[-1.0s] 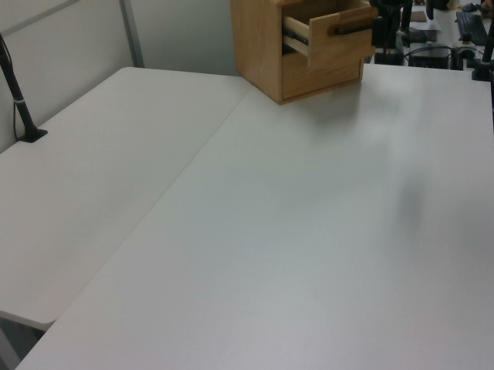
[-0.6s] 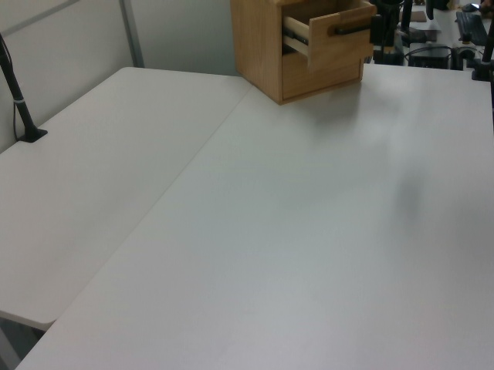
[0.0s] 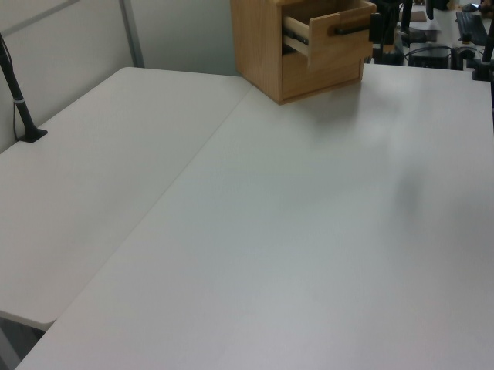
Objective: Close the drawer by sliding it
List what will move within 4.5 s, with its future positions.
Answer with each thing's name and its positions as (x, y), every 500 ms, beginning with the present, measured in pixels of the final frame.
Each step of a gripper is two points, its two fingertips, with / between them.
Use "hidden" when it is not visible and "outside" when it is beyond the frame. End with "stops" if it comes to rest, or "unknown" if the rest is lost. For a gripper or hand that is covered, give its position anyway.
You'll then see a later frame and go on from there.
wooden drawer with black handle: (340, 31) (340, 31) (340, 31) (340, 31) (335, 29) (326, 25) (319, 22) stops
gripper: (388, 45)/(378, 58) (388, 51)/(382, 57) (385, 58)/(385, 58) (363, 58)/(363, 58) (344, 51)/(344, 51) (325, 42)/(325, 42) (315, 32)/(315, 32) (311, 29)/(311, 29) (322, 44)/(322, 44) (356, 48)/(346, 54)

